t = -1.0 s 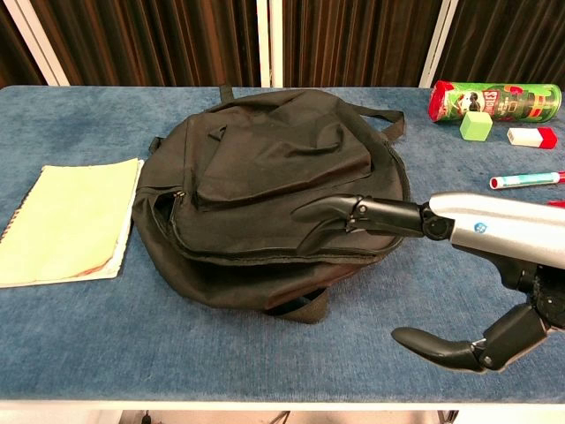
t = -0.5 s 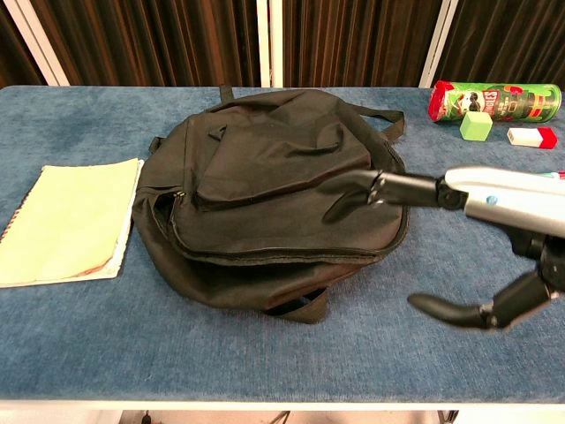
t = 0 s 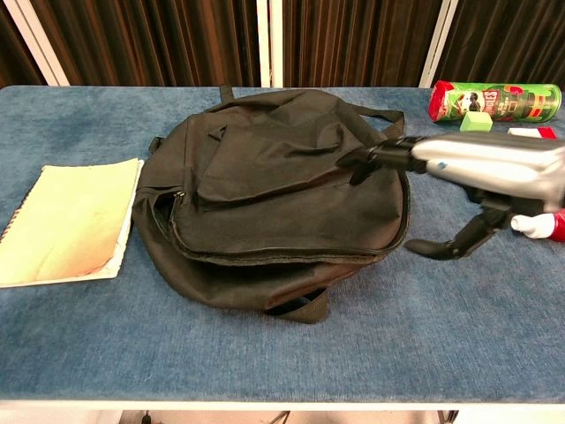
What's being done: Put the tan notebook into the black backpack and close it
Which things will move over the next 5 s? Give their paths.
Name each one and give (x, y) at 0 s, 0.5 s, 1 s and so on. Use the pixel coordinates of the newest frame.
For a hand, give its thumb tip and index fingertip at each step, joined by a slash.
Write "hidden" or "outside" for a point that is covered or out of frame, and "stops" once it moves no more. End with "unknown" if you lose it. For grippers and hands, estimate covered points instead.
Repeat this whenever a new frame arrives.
tan spiral notebook: (69, 222) (69, 222) (69, 222) (69, 222) (69, 222) (69, 222) (69, 222) (75, 219) (107, 207) (115, 196) (114, 188)
black backpack: (271, 199) (271, 199) (271, 198) (272, 198) (273, 196) (276, 192) (282, 187) (283, 188) (286, 187) (289, 184) (290, 184)
left robot hand: outside outside outside outside outside outside (0, 246)/(37, 178) (9, 250)/(47, 186) (53, 240)/(77, 173) (75, 228)/(100, 173) (77, 213)/(92, 176)
right robot hand: (404, 245)/(351, 183) (361, 270)/(318, 226) (335, 240)/(313, 213) (325, 218)/(311, 195) (326, 175)/(317, 152) (344, 111)/(342, 86) (352, 90)/(359, 69) (344, 96)/(352, 74) (349, 90)/(357, 70) stops

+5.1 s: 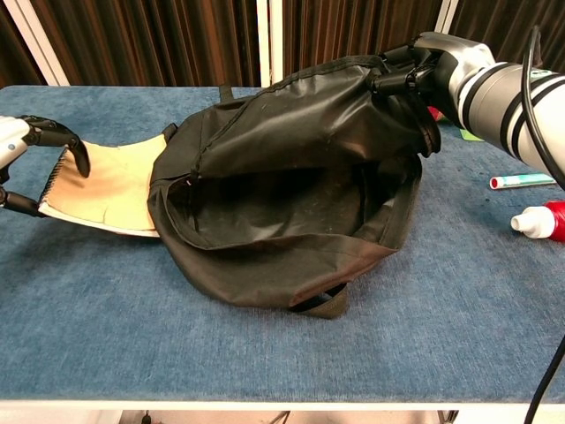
tan spiral notebook: (113, 187) (102, 178) (60, 152) (78, 155) (153, 153) (242, 163) (293, 173) (298, 171) (285, 171) (275, 167) (272, 169)
black backpack: (290, 184) (288, 178) (285, 177) (284, 174) (284, 172) (282, 168) (277, 163) (272, 162) (269, 160) (267, 160) (267, 176)
left robot hand: (75, 210)/(87, 177) (64, 198)/(48, 180) (9, 164)/(0, 134) (37, 176)/(0, 152) (105, 174)/(56, 149) (178, 187)/(142, 160) (236, 193)/(212, 172) (261, 188)/(241, 175) (262, 186)/(245, 176) (228, 182)/(227, 146) (186, 183)/(205, 113)
right robot hand: (351, 87)/(360, 68) (347, 80)/(356, 61) (328, 64)/(339, 48) (310, 49)/(321, 33) (303, 37)/(314, 22) (285, 20)/(296, 5) (250, 10)/(263, 0) (233, 5)/(247, 0) (239, 4)/(252, 0) (252, 16)/(261, 4) (253, 77)/(261, 47)

